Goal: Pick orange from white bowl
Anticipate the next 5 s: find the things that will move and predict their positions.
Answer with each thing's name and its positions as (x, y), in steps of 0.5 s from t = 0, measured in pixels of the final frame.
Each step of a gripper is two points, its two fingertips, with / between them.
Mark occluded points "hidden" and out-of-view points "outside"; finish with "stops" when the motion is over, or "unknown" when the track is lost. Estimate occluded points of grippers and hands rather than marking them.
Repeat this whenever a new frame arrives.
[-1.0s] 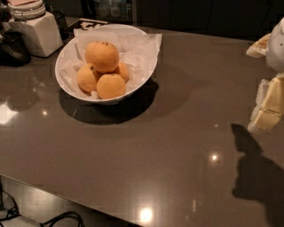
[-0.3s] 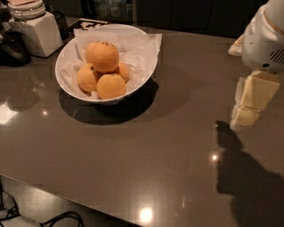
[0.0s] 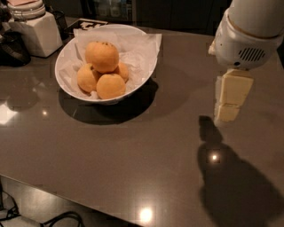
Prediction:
robot gripper: (223, 125)/(218, 110) (211, 116)/(207, 101) (196, 104)/(192, 90) (179, 89)/(176, 77) (162, 80)/(159, 67) (142, 69)/(139, 57) (126, 59)/(124, 49) (121, 58)/(119, 48) (116, 57)/(115, 48) (116, 61)/(114, 52) (115, 67)/(114, 57)

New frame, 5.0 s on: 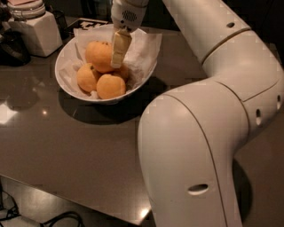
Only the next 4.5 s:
robot gripper: (115, 67)/(114, 57) (114, 71)/(113, 60) (113, 72)/(111, 61) (112, 73)/(110, 61) (112, 72)/(110, 59) (113, 72)/(110, 58) (113, 72)/(111, 56) (114, 71)/(112, 54) (113, 74)/(111, 56) (115, 77)/(113, 58)

